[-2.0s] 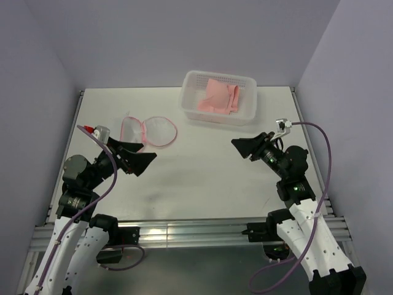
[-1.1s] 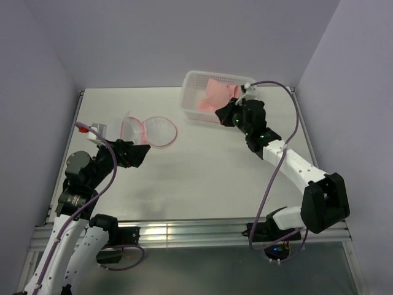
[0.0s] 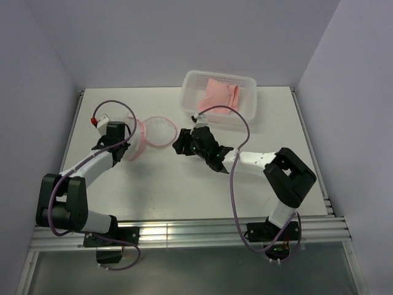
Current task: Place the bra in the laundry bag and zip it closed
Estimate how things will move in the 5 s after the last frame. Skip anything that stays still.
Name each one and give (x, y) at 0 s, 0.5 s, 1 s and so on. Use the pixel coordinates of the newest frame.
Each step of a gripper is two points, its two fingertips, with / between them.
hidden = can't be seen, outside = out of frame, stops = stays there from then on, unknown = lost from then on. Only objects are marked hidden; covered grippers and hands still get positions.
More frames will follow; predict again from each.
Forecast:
white mesh laundry bag with pink trim: (142, 136) (147, 144) (150, 150) (151, 151) (157, 151) stops
robot's left gripper: (120, 145)/(120, 145) (134, 160)/(134, 160) (145, 164)/(145, 164) (146, 166)/(146, 166) (146, 163)/(146, 163) (129, 162)/(147, 153) (129, 139)/(149, 134) (135, 138)/(155, 137) stops
robot's right gripper: (174, 144)/(183, 144) (181, 138)/(194, 138) (177, 140)/(191, 141) (176, 137)/(178, 137) (188, 148)/(188, 148) (178, 137)/(188, 137) (225, 79)/(226, 79) (223, 94)/(232, 99) (219, 98)/(228, 104) (218, 95)/(227, 100) (210, 97)/(222, 102)

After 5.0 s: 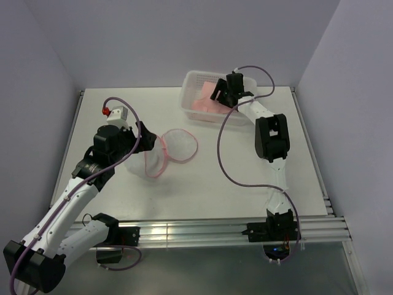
pink bra: (216, 100) (215, 99) (215, 98) (213, 119) (214, 152) (225, 187) (229, 182) (233, 179) (233, 181) (227, 190) (225, 198)
robot's left gripper: (135, 138)/(155, 136) (135, 137)/(154, 135) (135, 137)/(154, 135) (147, 134)/(163, 134) (176, 152)/(187, 162) (185, 175)/(197, 185) (166, 146)/(183, 151) (158, 146)/(176, 151) (152, 146)/(169, 150) (151, 145)/(169, 149) (147, 141)/(164, 145)
robot's right gripper: (211, 98)/(223, 103) (213, 96)/(219, 99) (215, 95)/(215, 95) (221, 71)/(221, 71) (226, 142)/(226, 142) (225, 175)/(234, 177) (210, 195)/(221, 190) (207, 206)/(219, 199) (210, 192)/(210, 192) (216, 166)/(216, 166) (230, 158)/(230, 158)

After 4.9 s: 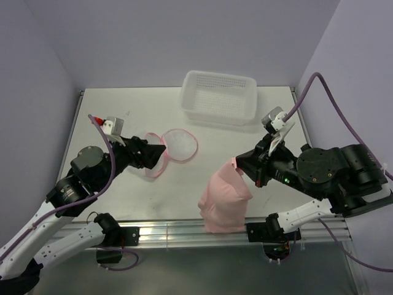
pink bra: (225, 199) (224, 191) (210, 175) stops
robot's left gripper: (147, 141)/(165, 145) (157, 145)/(170, 151) (170, 151)/(183, 155) (177, 158)/(190, 161) (170, 181)/(185, 184) (170, 195)/(184, 197) (169, 207)/(182, 209) (179, 189)/(192, 191) (177, 181)/(190, 182) (172, 188)/(184, 190) (170, 203)/(182, 204)
robot's right gripper: (230, 159)/(230, 159) (226, 150)/(226, 150) (224, 133)/(224, 133) (222, 130)/(233, 128) (227, 150)/(230, 150) (218, 172)/(224, 172) (211, 170)/(218, 169) (227, 135)/(231, 136) (228, 140)/(236, 141) (229, 138)/(229, 138) (228, 134)/(230, 135)

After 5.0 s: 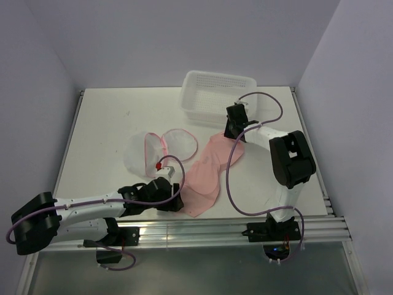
pink bra: (208, 174) (208, 174) (208, 174) (208, 174) (209, 173) (211, 169) (211, 172) (202, 185) (199, 194) (211, 190) (208, 192)
robot's left gripper: (170, 203)/(183, 204) (170, 203)/(183, 204) (169, 202)/(181, 203) (168, 202)/(181, 203) (172, 202)/(182, 203) (189, 199)/(197, 200) (199, 191)/(208, 193) (182, 186)/(192, 186) (173, 201)/(182, 201) (200, 190)/(202, 190) (197, 182)/(208, 179)
robot's right gripper: (228, 134)/(230, 135) (224, 135)/(232, 137) (225, 135)/(233, 136) (227, 137)/(229, 137) (231, 132)/(231, 132) (232, 118)/(232, 118) (219, 139)/(219, 139) (206, 169)/(206, 169) (205, 169)/(205, 169) (203, 157)/(203, 157) (208, 186)/(208, 186)

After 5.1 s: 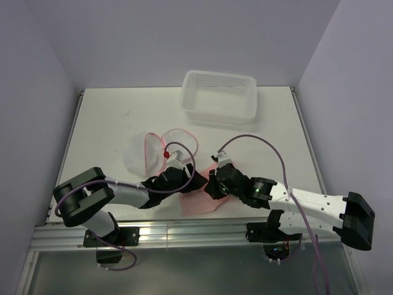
pink bra: (208, 192) (206, 186) (205, 187) (204, 189) (204, 188) (202, 189) (201, 187) (201, 184) (210, 163) (205, 153) (201, 149)
robot's left gripper: (196, 183)/(207, 180) (190, 187)/(195, 185) (174, 188)/(181, 184) (169, 180)/(182, 178) (189, 173)/(206, 178) (188, 178)/(204, 182) (189, 177)/(204, 181) (185, 169)/(202, 173) (146, 145)/(161, 141) (139, 151)/(150, 147) (151, 147)/(151, 147)
robot's right gripper: (205, 189)/(205, 189) (192, 189)/(192, 189) (186, 192)/(188, 191) (181, 173)/(196, 169) (221, 178)/(237, 181) (214, 184)/(227, 187) (207, 186)/(219, 188) (212, 186)/(212, 186) (219, 162)/(219, 162) (211, 154)/(211, 154) (208, 151)/(208, 151)

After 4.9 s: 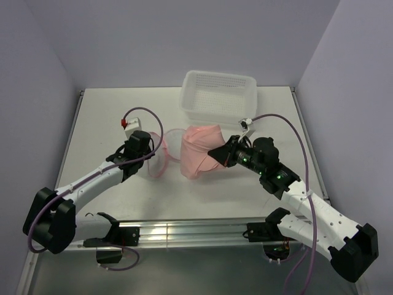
pink bra: (202, 151) (196, 146) (187, 149) (183, 155) (176, 156) (173, 159) (174, 163) (174, 163) (173, 163) (174, 153) (177, 140)
white mesh laundry bag with pink trim: (162, 152) (172, 152) (175, 158) (176, 158) (175, 159) (174, 160) (175, 159) (176, 159) (174, 157) (174, 139) (175, 118)
robot's left gripper: (147, 148)/(147, 148) (166, 144)/(166, 144) (166, 155)/(166, 155) (164, 155)/(164, 155) (163, 158)/(163, 158) (167, 156)/(167, 156) (166, 159)/(166, 159) (165, 161)/(165, 161) (166, 163)/(166, 163) (164, 163)/(164, 163) (170, 163)/(170, 163)
robot's right gripper: (209, 152)/(209, 152) (206, 139)/(206, 139) (194, 146)/(194, 146) (190, 157)/(190, 157) (184, 154)/(184, 154) (177, 160)/(177, 160) (179, 163)/(194, 160) (197, 164)/(211, 169) (186, 148)/(194, 159) (183, 133)/(183, 133) (178, 113)/(178, 113)

